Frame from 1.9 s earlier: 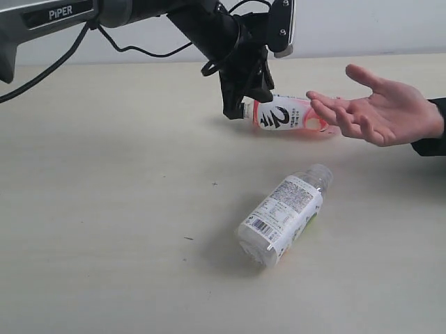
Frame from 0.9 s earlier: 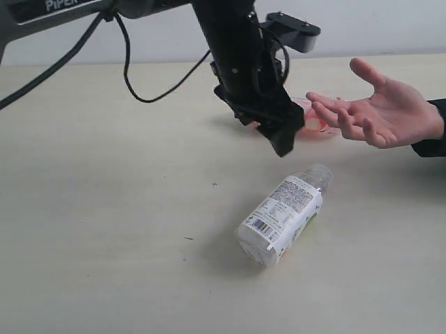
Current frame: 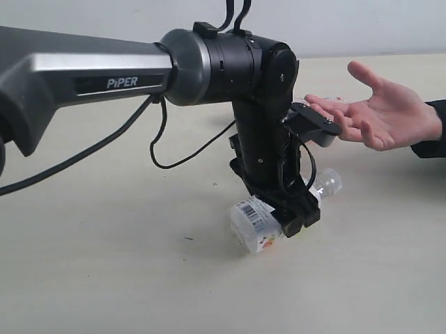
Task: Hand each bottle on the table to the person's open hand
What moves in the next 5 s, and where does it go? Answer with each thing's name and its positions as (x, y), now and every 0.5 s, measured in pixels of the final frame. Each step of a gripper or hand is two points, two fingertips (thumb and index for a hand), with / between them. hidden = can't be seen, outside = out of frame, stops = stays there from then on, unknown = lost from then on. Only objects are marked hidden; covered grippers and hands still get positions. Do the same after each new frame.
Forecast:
clear bottle with white label: (281, 211) (277, 208) (307, 132) (347, 75) (397, 74) (376, 95) (369, 99) (390, 125) (399, 131) (402, 118) (404, 108)
person's hand: (351, 65)/(307, 97) (349, 66)/(306, 98) (351, 69)/(312, 101) (357, 73)/(319, 103) (362, 73)/(323, 104) (367, 64)/(324, 106) (366, 56)/(326, 104) (363, 69)/(329, 102) (365, 72)/(330, 100) (373, 65)/(329, 97) (369, 54)/(331, 96)
robot's left gripper: (279, 213)/(313, 255) (271, 223)/(292, 258) (289, 150)/(323, 182) (393, 99)/outside (421, 121)/outside (398, 144)/(445, 116) (387, 150)/(431, 123) (386, 153)/(444, 121) (386, 154)/(444, 122) (402, 104)/outside (359, 16)/(360, 15)

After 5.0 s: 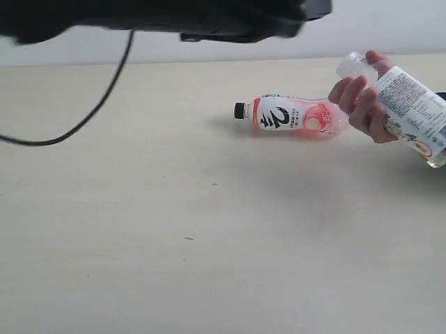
person's hand: (369, 54)/(331, 96) outside outside outside outside outside outside outside (376, 10)/(344, 27) (347, 56)/(309, 82) (341, 79)/(296, 112)
robot's left gripper: (359, 16)/(360, 15) (74, 108)/(74, 108) (30, 206)/(30, 207) (45, 270)/(45, 270) outside outside outside stops

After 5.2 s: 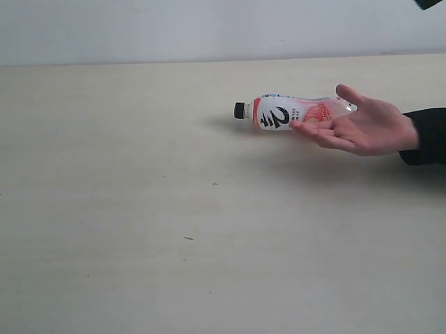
pink bottle with black cap: (295, 114) (295, 114) (295, 114) (295, 114) (295, 115) (327, 56) (358, 26) (365, 78) (365, 128) (371, 134) (363, 139)
person's hand: (338, 88)/(291, 124) (336, 91)/(291, 121) (335, 92)/(291, 118) (334, 92)/(294, 120) (335, 90)/(293, 124) (335, 86)/(293, 120) (336, 83)/(294, 114) (339, 84)/(294, 111) (344, 86)/(296, 110) (348, 87)/(297, 110) (347, 87)/(298, 114)
robot's right gripper: outside (380, 58)/(385, 49) (334, 77)/(348, 47) (326, 121)/(334, 93) (321, 132)/(328, 112) (335, 65)/(354, 43) (377, 31)/(413, 17) (371, 82)/(414, 79) (358, 109)/(398, 111) (367, 125)/(407, 128) (363, 133)/(402, 135)

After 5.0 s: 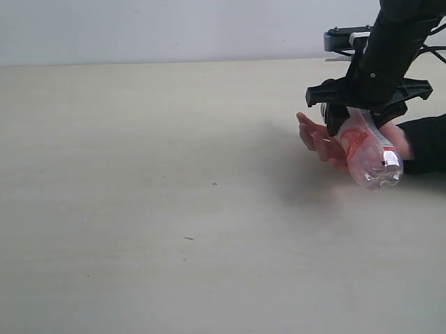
pink bottle with black cap: (363, 139) (361, 139) (358, 136) (355, 133) hidden hidden hidden hidden hidden hidden hidden
person's hand: (347, 87)/(298, 114) (347, 84)/(301, 109) (348, 81)/(301, 108) (387, 48)/(351, 72) (445, 3)/(424, 22) outside outside outside outside outside outside
robot's right gripper: (363, 133)/(402, 135) (359, 134)/(406, 137) (365, 109)/(419, 111) outside outside outside outside outside outside outside outside

